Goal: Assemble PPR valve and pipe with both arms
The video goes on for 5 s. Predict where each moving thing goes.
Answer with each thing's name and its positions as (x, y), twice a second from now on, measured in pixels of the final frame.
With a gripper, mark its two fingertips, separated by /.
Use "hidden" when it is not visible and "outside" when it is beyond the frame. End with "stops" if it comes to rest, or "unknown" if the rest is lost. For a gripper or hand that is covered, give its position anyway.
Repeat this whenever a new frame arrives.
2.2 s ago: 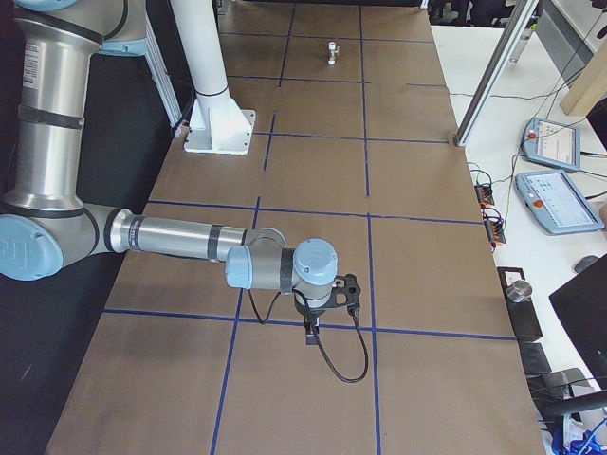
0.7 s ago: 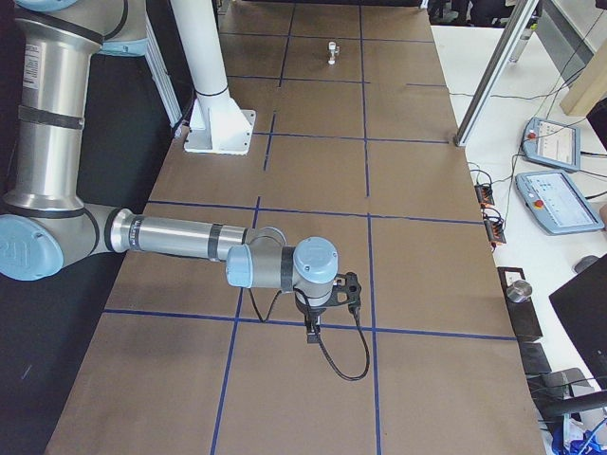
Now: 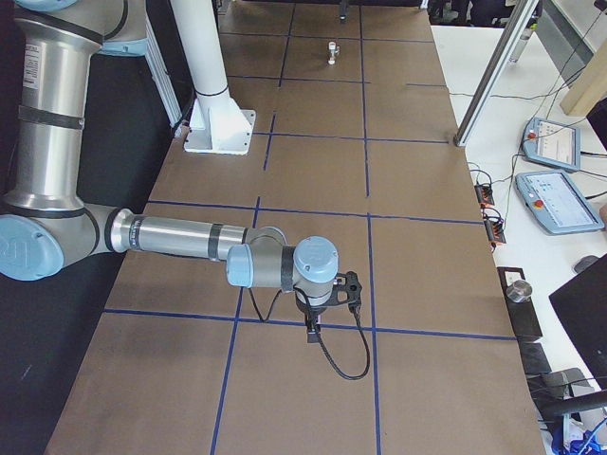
robot's left gripper: (344, 24)/(342, 31) (338, 43)/(337, 50) (334, 49)/(332, 56) stops

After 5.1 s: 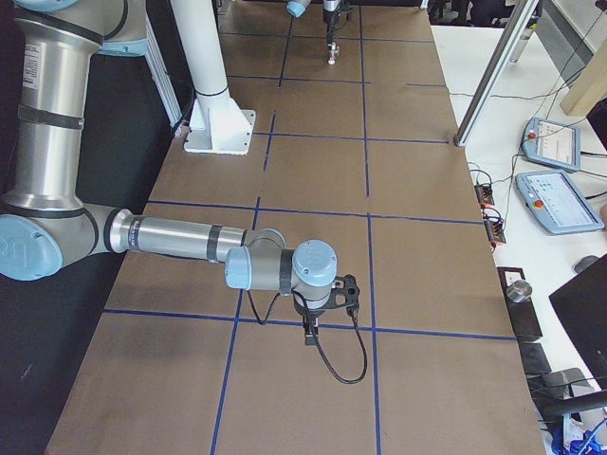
white PPR valve: (333, 53) (333, 53) (337, 54) (342, 55) (348, 57) (340, 86) (332, 112) (327, 122) (325, 127) stops
robot's left gripper: (330, 50)/(329, 57) (330, 52)/(329, 56) (332, 50)/(331, 53) (336, 49)/(335, 52) (346, 53)/(346, 57) (337, 84)/(338, 88) (329, 110)/(331, 115) (325, 121)/(326, 126) (322, 123)/(323, 128) (321, 123)/(323, 129) (321, 118)/(325, 130)

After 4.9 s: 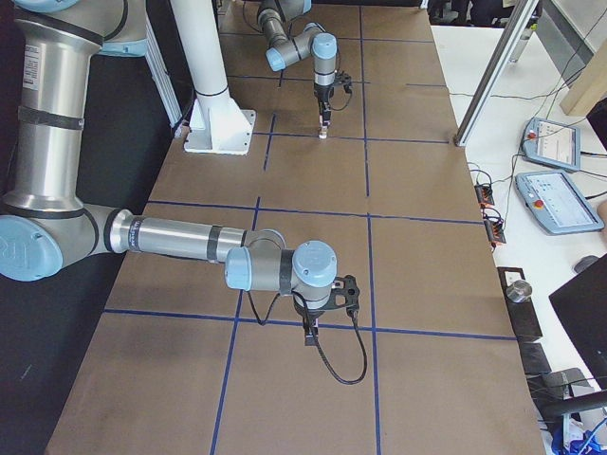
small metal pipe fitting: hidden hidden hidden hidden hidden hidden hidden (321, 260) (321, 260) (324, 253) (328, 245)
robot's left gripper: (321, 120)/(324, 130) (322, 110)/(325, 123) (334, 81)/(331, 93) (351, 39)/(345, 49) (343, 5)/(339, 12) (332, 2)/(329, 8) stops
robot's right gripper: (307, 303)/(309, 336) (309, 301)/(311, 335) (314, 297)/(319, 331) (318, 287)/(324, 320) (326, 267)/(336, 297) (331, 232)/(336, 259) (325, 238)/(330, 263) (321, 246)/(327, 270) (318, 242)/(325, 265) (318, 249)/(323, 266) (317, 255)/(319, 263)

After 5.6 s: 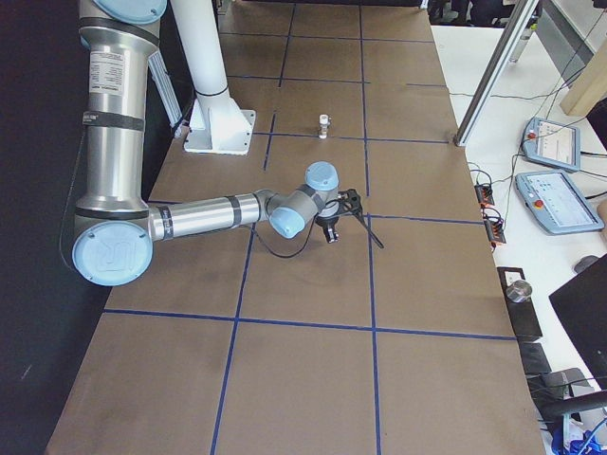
small metal pipe fitting: (333, 236) (342, 188) (344, 145) (331, 120) (320, 110) stops
robot's right gripper: (328, 232)/(330, 239) (345, 184)/(346, 190) (343, 140)/(341, 146) (330, 113)/(326, 117) (319, 107)/(315, 111) (324, 110)/(319, 113) stops

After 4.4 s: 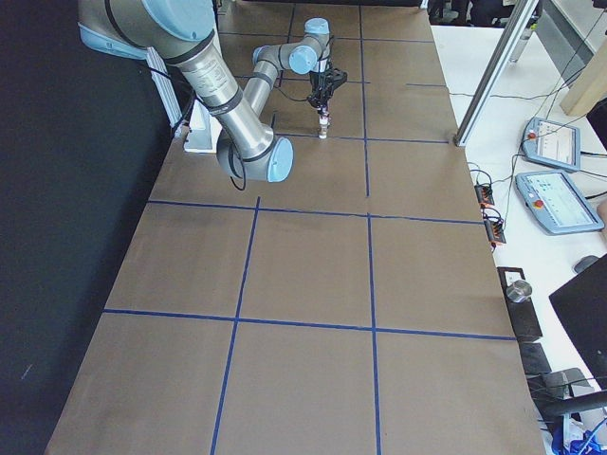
robot's right gripper: (324, 111)/(320, 114) (323, 112)/(318, 116) (322, 114)/(318, 117) (324, 114)/(319, 118) (327, 109)/(315, 119) (339, 108)/(328, 120) (365, 129)/(361, 145) (374, 190)/(379, 211) (342, 254)/(351, 283) (315, 284)/(319, 317) (310, 290)/(313, 323)

